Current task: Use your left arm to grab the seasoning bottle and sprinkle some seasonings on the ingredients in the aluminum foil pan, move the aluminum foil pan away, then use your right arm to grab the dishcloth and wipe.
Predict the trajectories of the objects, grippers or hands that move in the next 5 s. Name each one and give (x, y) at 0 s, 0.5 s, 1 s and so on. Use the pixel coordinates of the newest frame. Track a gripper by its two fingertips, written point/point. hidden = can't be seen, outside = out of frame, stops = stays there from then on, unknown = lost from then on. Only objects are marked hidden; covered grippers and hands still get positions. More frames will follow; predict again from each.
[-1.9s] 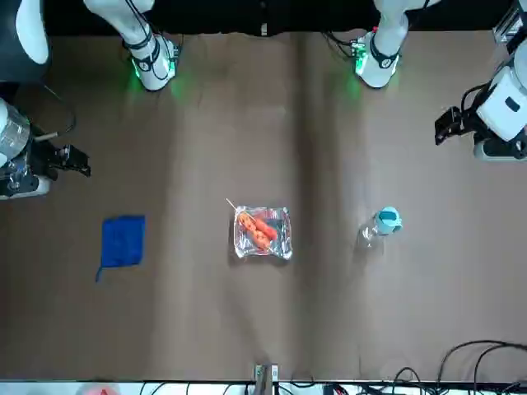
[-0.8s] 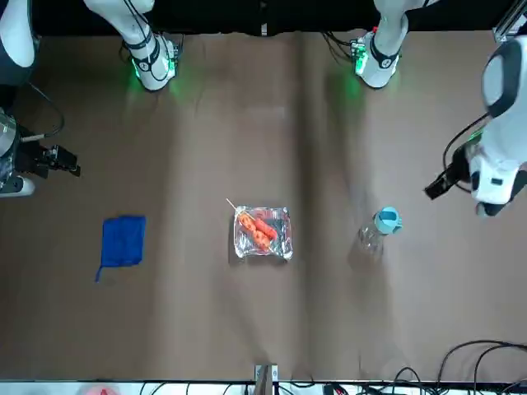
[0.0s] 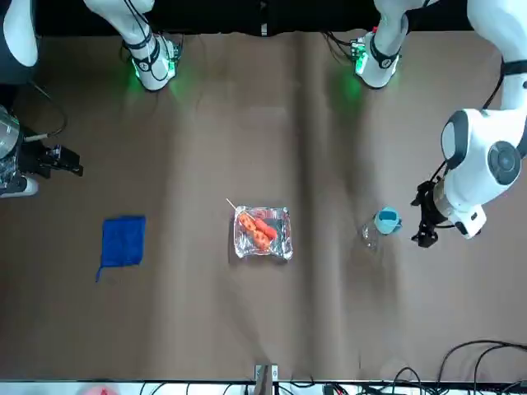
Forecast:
clear seasoning bottle with teal cap: (380, 227) (380, 227) (380, 227) (380, 227) (380, 227) (380, 227) (380, 228) (380, 229) (378, 224) (350, 213) (334, 220)
right gripper: (413, 239)/(412, 204) (405, 240)/(405, 205) (397, 241)/(398, 207) (390, 241)/(392, 208) (389, 239)/(391, 211) (388, 236)/(389, 214) (386, 235)/(388, 216) (387, 236)/(389, 218) (384, 231)/(385, 211) (357, 215)/(347, 201) (341, 216)/(325, 211)

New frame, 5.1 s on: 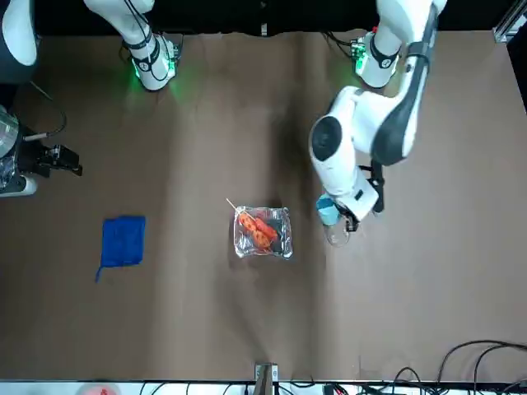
clear seasoning bottle with teal cap: (333, 221) (322, 227) (320, 225) (319, 224) (320, 224) (325, 221) (335, 213) (358, 207) (385, 217) (393, 230) (392, 238)
right gripper: (339, 216)/(323, 212) (329, 220)/(313, 222) (327, 217)/(312, 223) (326, 214)/(312, 224) (328, 213)/(314, 224) (332, 211)/(317, 221) (343, 208)/(325, 206) (368, 209)/(354, 196) (393, 224)/(395, 202) (400, 237)/(403, 216) (400, 244)/(402, 224)

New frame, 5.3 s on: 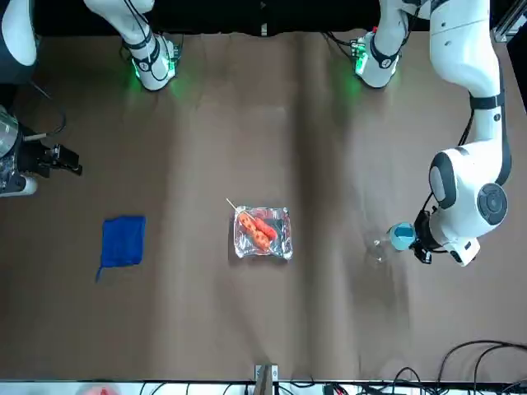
right gripper: (399, 249)/(402, 229) (395, 249)/(398, 230) (403, 258)/(406, 225) (380, 251)/(381, 225) (352, 242)/(350, 226) (325, 234)/(322, 225) (304, 229)/(302, 214) (296, 230)/(293, 216) (289, 232)/(287, 221) (282, 234)/(281, 225) (281, 232)/(280, 227)

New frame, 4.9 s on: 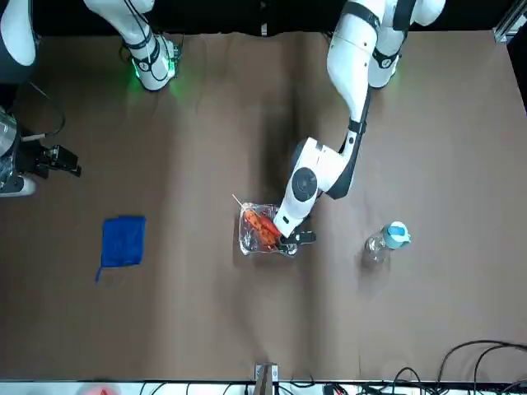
aluminum foil pan with food: (268, 230) (263, 230) (257, 206) (249, 167) (246, 150) (250, 148) stops
left gripper: (80, 176)/(79, 168) (80, 176)/(79, 168) (86, 184)/(85, 176) (92, 200)/(91, 192) (90, 204)/(90, 196) (106, 216)/(105, 208) (123, 232)/(122, 225) (131, 239)/(130, 231) (131, 242)/(130, 235) stops
right gripper: (282, 232)/(281, 227) (279, 233)/(278, 228) (275, 210)/(274, 205) (267, 171)/(266, 166) (262, 153)/(262, 147) (263, 150)/(261, 139) (267, 166)/(263, 149) (284, 184)/(281, 168) (316, 188)/(315, 173) (366, 176)/(363, 158) (388, 161)/(386, 141)

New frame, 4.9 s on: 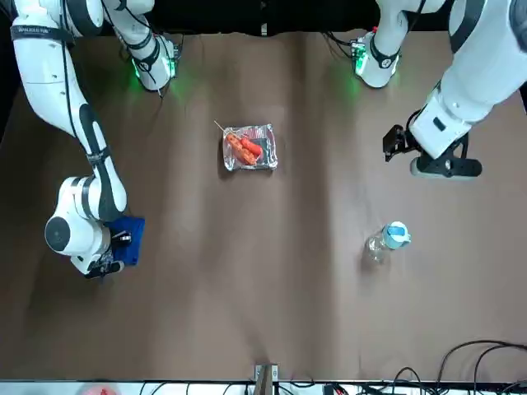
blue dishcloth: (122, 242) (128, 238) (162, 231) (205, 220) (239, 220) (239, 228) (234, 238) (223, 244) (243, 229) (237, 233) (210, 243)
left gripper: (131, 240)/(130, 237) (136, 237)/(135, 233) (170, 230)/(169, 226) (216, 220)/(215, 216) (251, 216)/(251, 213) (252, 223)/(251, 220) (247, 232)/(247, 229) (237, 239)/(236, 236) (257, 224)/(256, 221) (250, 229)/(250, 226) (221, 242)/(220, 239)
right gripper: (387, 161)/(385, 142) (395, 156)/(392, 135) (401, 146)/(399, 123) (399, 145)/(398, 123) (399, 146)/(397, 125) (405, 147)/(404, 126) (412, 149)/(411, 127) (414, 149)/(413, 128) stops

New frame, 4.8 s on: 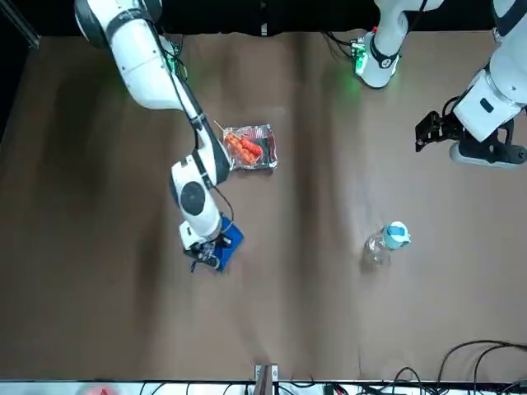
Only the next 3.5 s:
blue dishcloth: (220, 244) (194, 242) (157, 237) (112, 245) (120, 245) (128, 244) (133, 244) (133, 244)
left gripper: (231, 243)/(231, 239) (205, 242)/(204, 239) (161, 238)/(160, 235) (108, 242)/(107, 238) (114, 245)/(113, 238) (120, 248)/(119, 238) (116, 242)/(115, 231) (102, 225)/(100, 216)

